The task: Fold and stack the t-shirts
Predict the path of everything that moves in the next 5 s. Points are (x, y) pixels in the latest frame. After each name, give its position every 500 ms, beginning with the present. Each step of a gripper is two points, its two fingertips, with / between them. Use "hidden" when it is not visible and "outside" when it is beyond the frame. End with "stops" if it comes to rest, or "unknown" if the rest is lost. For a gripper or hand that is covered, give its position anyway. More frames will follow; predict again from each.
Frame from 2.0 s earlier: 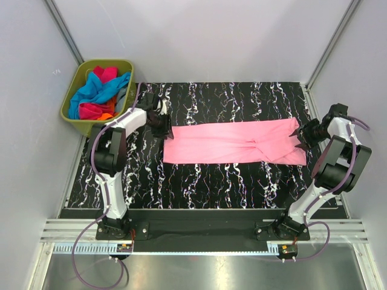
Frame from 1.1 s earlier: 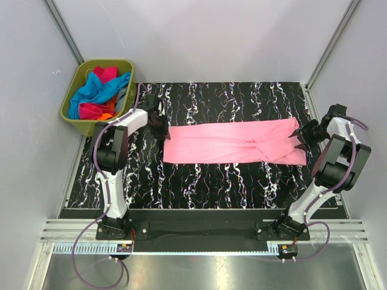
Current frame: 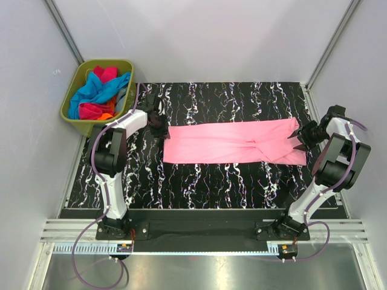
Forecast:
pink t-shirt: (236, 142) (236, 142) (236, 142) (236, 142) (236, 142) (236, 142) (237, 143) (237, 148) (236, 154) (234, 154) (234, 151)
robot's left gripper: (166, 138)/(169, 137) (168, 139)/(168, 139) (169, 135)/(169, 135) (170, 137)/(170, 137) (170, 137)/(170, 137) (170, 139)/(170, 139) (165, 146)/(165, 146) (163, 164)/(163, 164) (163, 174)/(163, 174) (157, 181)/(157, 181) (161, 162)/(161, 162)
robot's right gripper: (289, 138)/(294, 148) (289, 139)/(294, 148) (297, 135)/(301, 141) (300, 140)/(304, 147) (300, 143)/(304, 150) (301, 145)/(301, 145) (308, 142)/(308, 142) (310, 159)/(310, 159) (307, 172)/(307, 172) (307, 167)/(307, 167) (306, 142)/(306, 142)

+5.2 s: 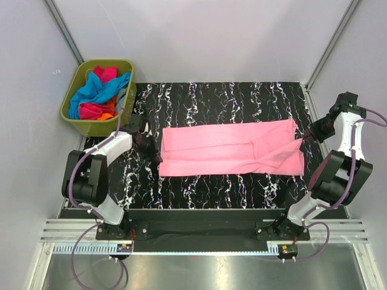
robot's left gripper: (162, 160)/(162, 160) (162, 156)/(162, 156) (162, 151)/(162, 151) (162, 150)/(162, 150) (163, 149)/(163, 149) (155, 145)/(163, 143) (173, 156)/(177, 155) (175, 159)/(178, 158) (173, 161)/(176, 160) (174, 159)/(176, 158) (168, 156)/(172, 155)
robot's right gripper: (304, 138)/(304, 138) (302, 130)/(302, 130) (299, 125)/(299, 125) (296, 124)/(296, 124) (296, 122)/(296, 122) (294, 117)/(300, 125) (301, 147)/(311, 158) (294, 153)/(300, 161) (293, 158)/(299, 166) (302, 161)/(302, 161) (301, 158)/(307, 165)

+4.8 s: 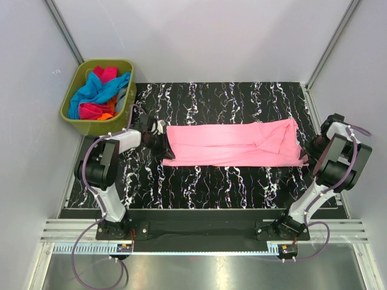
robot's left gripper: (172, 157)/(174, 157) (171, 151)/(175, 150) (170, 164)/(173, 163) (171, 164)/(174, 163) (170, 157)/(173, 156) (171, 157)/(175, 156) (171, 159)/(174, 158) (170, 159)/(174, 158) (171, 149)/(175, 147) (171, 153)/(175, 152) (170, 156)/(174, 154)
robot's right gripper: (301, 159)/(305, 163) (302, 140)/(309, 148) (278, 140)/(284, 147) (277, 143)/(283, 150) (282, 133)/(287, 139) (283, 132)/(287, 137) (284, 132)/(286, 134) (289, 132)/(292, 136) (287, 130)/(294, 138) (274, 149)/(279, 156) (276, 148)/(278, 151)

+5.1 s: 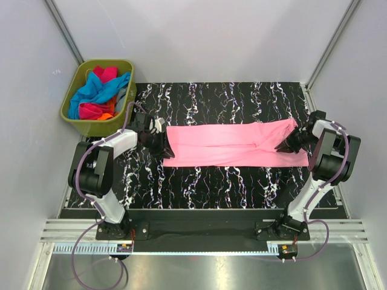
pink t-shirt: (236, 144) (236, 144) (236, 144) (236, 144) (236, 144) (236, 144) (236, 144) (235, 143) (230, 141) (218, 149) (215, 153)
robot's left gripper: (170, 157)/(174, 155) (170, 157)/(174, 156) (170, 157)/(174, 156) (170, 157)/(174, 156) (169, 160)/(173, 159) (171, 159)/(174, 158) (173, 157)/(176, 156) (176, 164)/(179, 162) (191, 185)/(195, 183) (223, 209)/(227, 207) (225, 204)/(231, 203)
robot's right gripper: (276, 148)/(277, 150) (270, 136)/(270, 136) (265, 131)/(265, 131) (260, 129)/(260, 129) (258, 126)/(258, 127) (261, 121)/(265, 126) (275, 136)/(286, 151) (274, 135)/(288, 146) (259, 113)/(275, 118) (222, 110)/(238, 107) (215, 108)/(230, 105)

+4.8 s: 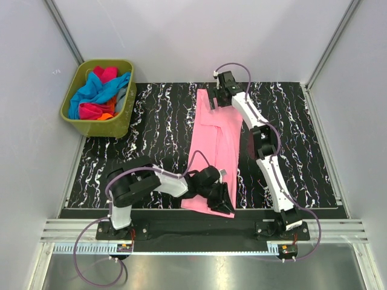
pink t-shirt: (215, 153) (215, 153) (215, 153) (214, 147) (213, 143) (213, 143) (213, 143) (213, 144) (213, 145) (211, 151) (211, 148)
robot's left gripper: (230, 212)/(234, 211) (203, 177)/(210, 176) (166, 167)/(178, 162) (171, 173)/(182, 169) (173, 179)/(182, 175) (175, 188)/(183, 186) (179, 186)/(188, 184) (181, 188)/(189, 186) (185, 191)/(185, 191) (181, 201)/(181, 201) (186, 192)/(186, 192)
robot's right gripper: (213, 108)/(228, 104) (220, 100)/(239, 100) (207, 143)/(226, 144) (205, 133)/(222, 132) (218, 150)/(238, 149) (228, 195)/(238, 198) (223, 194)/(233, 198) (223, 195)/(231, 199) (229, 200)/(229, 200) (233, 206)/(233, 206) (230, 198)/(230, 198)

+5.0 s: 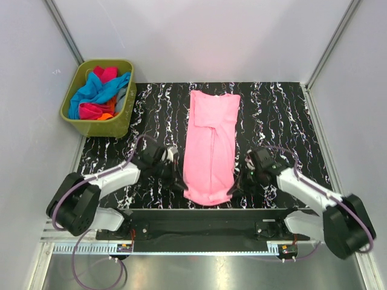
pink t-shirt: (211, 148) (212, 135) (212, 129) (212, 128) (212, 127) (212, 127) (212, 127) (212, 126) (212, 126) (213, 129) (209, 135)
robot's left gripper: (187, 188)/(187, 188) (193, 139)/(193, 139) (189, 131)/(189, 131) (190, 131)/(190, 131) (182, 124)/(186, 121) (196, 144)/(199, 143) (199, 137)/(202, 135) (191, 103)/(195, 101) (198, 146)/(200, 146) (192, 156)/(194, 156) (186, 159)/(190, 158)
robot's right gripper: (229, 194)/(229, 194) (234, 145)/(234, 145) (230, 136)/(230, 136) (232, 135)/(232, 135) (243, 116)/(249, 122) (224, 139)/(230, 143) (219, 136)/(225, 139) (233, 102)/(239, 105) (219, 146)/(220, 147) (232, 160)/(233, 161) (236, 157)/(238, 159)

